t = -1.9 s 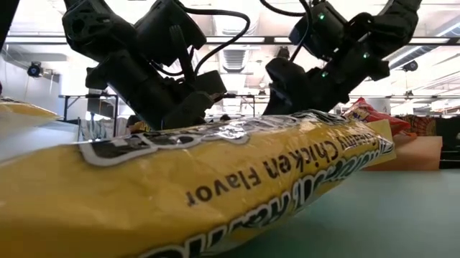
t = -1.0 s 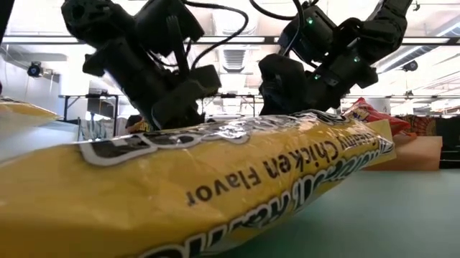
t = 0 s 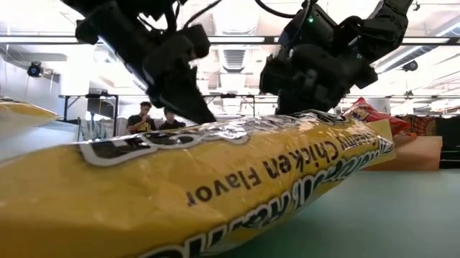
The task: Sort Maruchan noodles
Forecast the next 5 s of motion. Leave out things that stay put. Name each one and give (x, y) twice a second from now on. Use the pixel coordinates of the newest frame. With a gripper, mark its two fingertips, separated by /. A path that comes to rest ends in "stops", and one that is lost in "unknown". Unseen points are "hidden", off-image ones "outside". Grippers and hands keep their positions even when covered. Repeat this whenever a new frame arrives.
yellow Maruchan ramen packet: hidden (252, 136) (243, 127) (240, 124) (244, 130) (247, 133) (247, 133) (247, 133) (247, 133) (242, 134) (241, 136)
robot's left gripper: (211, 128)/(214, 126) (218, 103)/(219, 94) (211, 103)/(211, 97) (209, 104)/(210, 99) (224, 93)/(224, 86) (231, 84)/(232, 77) (213, 111)/(216, 107) (206, 123)/(206, 114) (229, 107)/(228, 97) (238, 121)/(235, 115) (241, 135)/(238, 132)
robot's right gripper: (258, 155)/(258, 155) (252, 142)/(252, 142) (238, 115)/(238, 115) (243, 118)/(243, 118) (244, 125)/(244, 125) (244, 125)/(244, 125) (245, 126)/(245, 126) (245, 126)/(245, 126) (244, 125)/(244, 125) (238, 117)/(238, 117) (239, 115)/(239, 115)

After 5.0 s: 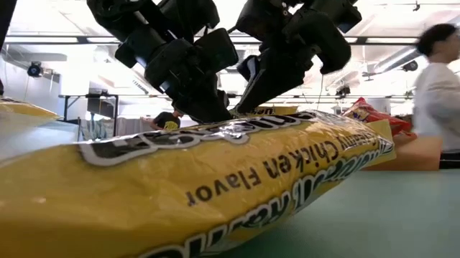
yellow Maruchan ramen packet: (183, 183) (183, 183) (183, 183) (183, 183) (183, 183) (183, 183) (183, 183) (183, 183) (176, 183) (167, 182) (157, 174)
yellow Maruchan ramen packet: (241, 136) (206, 119) (171, 101) (144, 87) hidden hidden hidden hidden hidden hidden hidden
robot's left gripper: (241, 135)/(238, 132) (234, 138)/(234, 138) (221, 102)/(221, 102) (116, 41)/(116, 41) outside outside outside (117, 51)/(117, 51) (128, 68)/(128, 68) (119, 65)/(119, 65) (118, 64)/(118, 64)
robot's right gripper: (239, 115)/(239, 115) (273, 100)/(272, 101) (295, 122)/(295, 122) (301, 138)/(301, 138) (288, 139)/(288, 139) (288, 138)/(288, 138) (290, 138)/(290, 138) (265, 58)/(265, 60) outside (189, 115)/(190, 117) (227, 173)/(227, 173)

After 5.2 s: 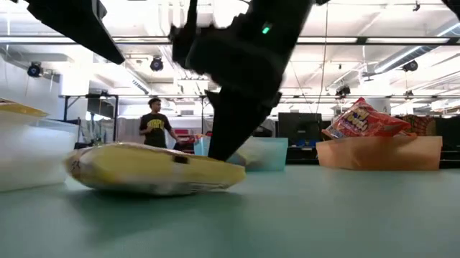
yellow Maruchan ramen packet: (152, 168) (139, 170) (139, 170) (145, 166) (153, 159) (169, 155) (190, 161) stops
robot's left gripper: (122, 62)/(122, 62) (101, 103)/(101, 104) (113, 105)/(107, 109) (118, 103)/(116, 107) (126, 98)/(122, 94) (131, 112)/(128, 109) (155, 85)/(156, 78) (157, 46)/(153, 24) (172, 75)/(174, 56) (160, 126)/(165, 112) (159, 139)/(165, 127)
robot's right gripper: (215, 171)/(215, 171) (162, 136)/(162, 136) (199, 148)/(199, 148) (132, 136)/(133, 137) (181, 184)/(182, 184) (236, 177)/(236, 177) (255, 124)/(256, 124) (278, 127)/(279, 127) (242, 126)/(242, 126) (218, 134)/(218, 135) (222, 166)/(222, 166)

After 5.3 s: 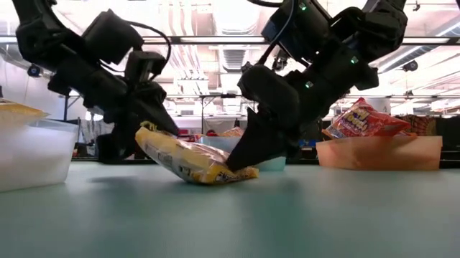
yellow Maruchan ramen packet: (193, 159) (201, 160) (203, 157) (201, 154) (211, 147) (212, 154) stops
robot's left gripper: (171, 148)/(177, 134) (186, 157)/(193, 144) (194, 151)/(200, 137) (186, 151)/(193, 138) (200, 137)/(206, 123) (202, 155)/(209, 144) (203, 151)/(209, 142) (208, 140)/(211, 132) (210, 139)/(213, 132) (209, 145)/(214, 134) (212, 156)/(222, 136)
robot's right gripper: (227, 174)/(227, 174) (235, 183)/(236, 183) (238, 186)/(238, 186) (238, 184)/(238, 184) (238, 185)/(238, 185) (239, 185)/(239, 185) (239, 183)/(239, 183) (246, 184)/(246, 185) stops

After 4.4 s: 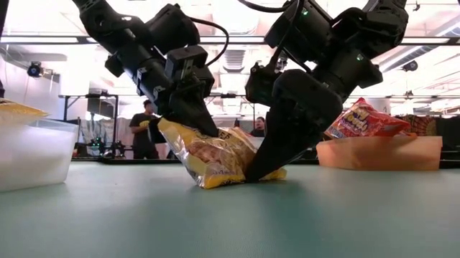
yellow Maruchan ramen packet: (216, 155) (213, 155) (211, 155) (208, 156) (198, 158) (189, 160) (181, 162) (181, 162) (181, 162) (183, 162) (179, 150)
robot's left gripper: (210, 144)/(214, 135) (212, 149)/(222, 129) (216, 160)/(226, 142) (210, 152)/(214, 145) (201, 145)/(204, 139) (187, 115)/(188, 108) (168, 119)/(170, 113) (146, 150)/(150, 143) (170, 152)/(176, 135) (179, 171)/(185, 151) (182, 175)/(183, 156)
robot's right gripper: (245, 183)/(245, 183) (244, 183)/(245, 183) (245, 183)/(245, 183) (245, 182)/(245, 183) (241, 179)/(241, 179) (238, 145)/(238, 145) (253, 107)/(253, 107) (251, 101)/(251, 101) stops

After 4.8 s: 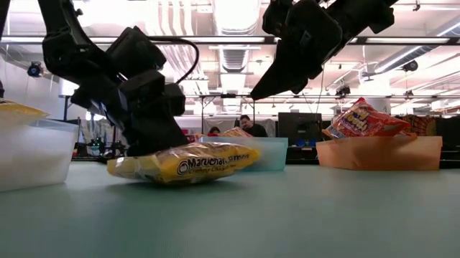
yellow Maruchan ramen packet: (184, 163) (173, 131) (161, 99) (86, 72) (7, 60) hidden hidden hidden hidden hidden hidden
robot's left gripper: (184, 176)/(187, 154) (181, 163)/(180, 157) (178, 124)/(178, 124) (111, 49)/(111, 49) outside outside outside (80, 36)/(79, 36) (116, 55)/(115, 54) (133, 58)/(133, 58) (134, 84)/(134, 84)

